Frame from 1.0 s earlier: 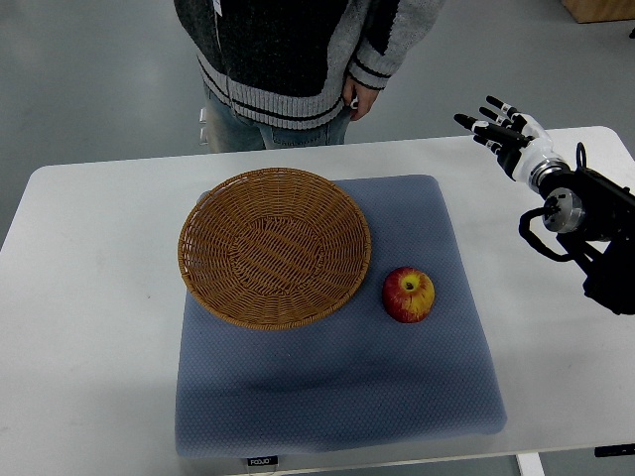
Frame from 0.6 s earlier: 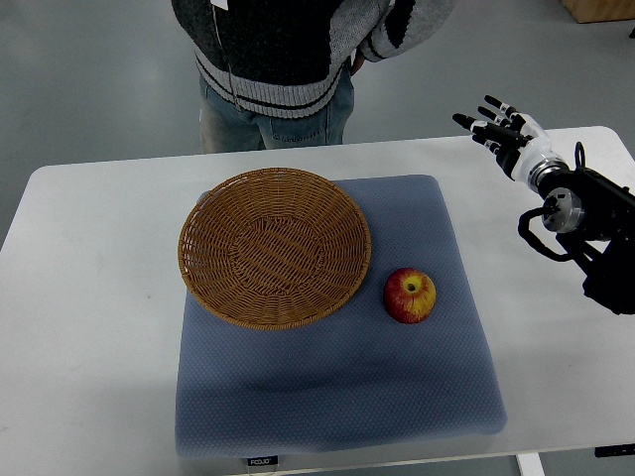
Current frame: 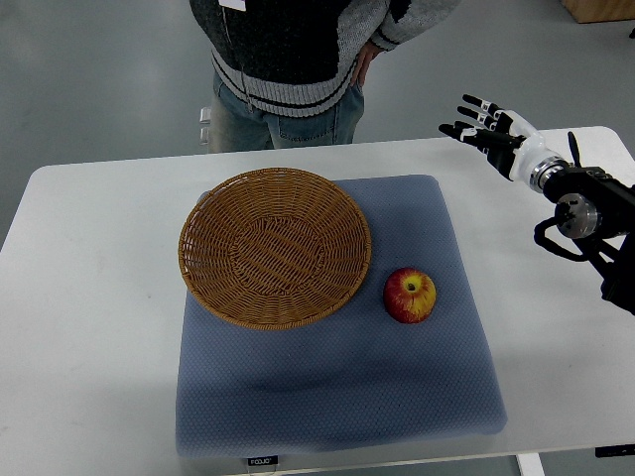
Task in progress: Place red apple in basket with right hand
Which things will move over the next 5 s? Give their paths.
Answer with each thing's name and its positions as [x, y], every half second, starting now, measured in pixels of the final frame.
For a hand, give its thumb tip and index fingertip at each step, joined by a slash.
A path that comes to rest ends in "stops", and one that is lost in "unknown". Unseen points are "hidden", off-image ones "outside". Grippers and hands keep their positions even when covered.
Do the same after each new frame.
red apple: [409, 296] [409, 296] [409, 296] [409, 296] [409, 296] [409, 296] [410, 282] [403, 229] [331, 225] [268, 231] [281, 236]
black and white robot hand: [440, 128]/[457, 110] [431, 150]/[437, 130] [414, 235]/[382, 175] [428, 268]/[386, 214] [443, 302]/[389, 254] [435, 318]/[383, 273] [427, 305]/[385, 268] [417, 253]/[381, 210] [345, 249]/[311, 203] [283, 253]/[251, 205] [298, 258]/[257, 211]
human hand: [354, 79]/[360, 86] [357, 88]/[364, 94] [361, 94]/[361, 104] [358, 100]/[358, 110] [354, 105]/[356, 116] [357, 105]/[359, 115] [362, 104]/[363, 114] [366, 102]/[367, 112] [363, 103]/[364, 114] stops

